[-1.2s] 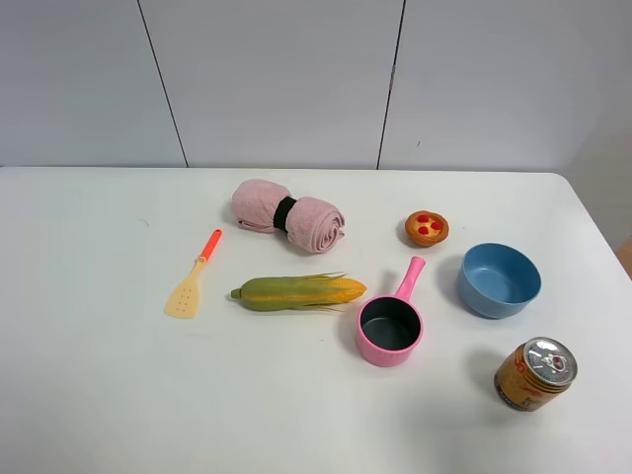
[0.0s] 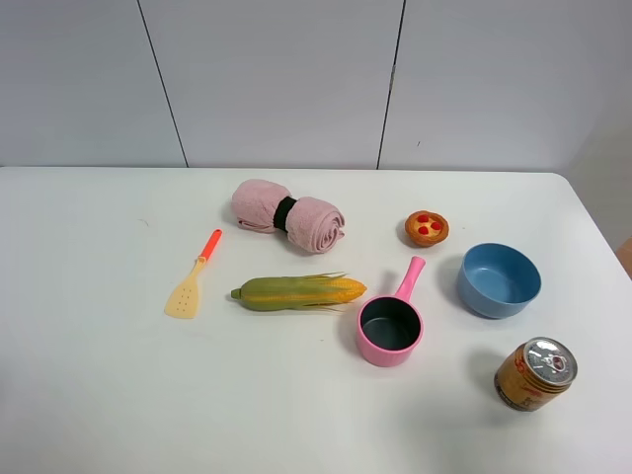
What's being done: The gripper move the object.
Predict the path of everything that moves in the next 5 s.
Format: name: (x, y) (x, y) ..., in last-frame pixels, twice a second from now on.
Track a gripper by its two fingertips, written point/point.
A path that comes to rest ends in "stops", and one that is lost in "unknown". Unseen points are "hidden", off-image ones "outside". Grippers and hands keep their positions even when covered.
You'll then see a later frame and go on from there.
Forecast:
rolled pink towel with black band: (287, 215) (287, 215) (287, 215) (287, 215) (287, 215) (287, 215) (287, 215) (287, 215) (288, 215) (289, 211) (285, 179)
black robot gripper: outside (67, 201)/(67, 185) (205, 187)/(202, 170) (239, 174)/(245, 159) (251, 195)/(265, 178) (274, 206)/(289, 189) (279, 223)/(294, 201) (275, 231)/(292, 203) (274, 227)/(288, 204) (274, 220)/(285, 202) (273, 191)/(279, 173)

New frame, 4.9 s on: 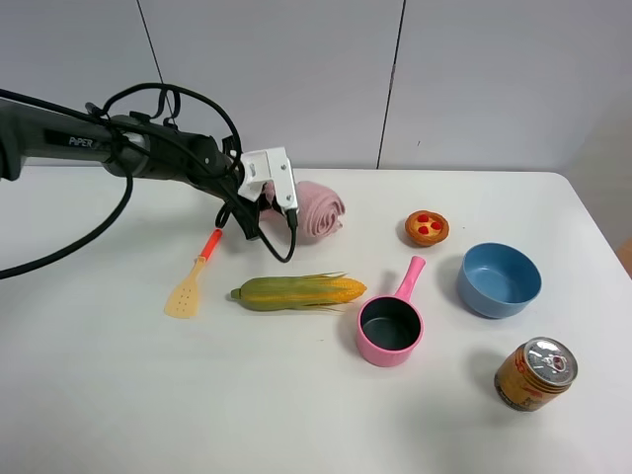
rolled pink towel with black band: (290, 202) (263, 111) (167, 177) (137, 233) (138, 251) (145, 257) stops
black robot gripper: (275, 212)/(285, 195) (262, 130)/(255, 109) (173, 187)/(158, 167) (147, 241)/(130, 221) (150, 259)/(133, 236) (147, 248)/(132, 220) (79, 183)/(79, 166) outside outside outside outside

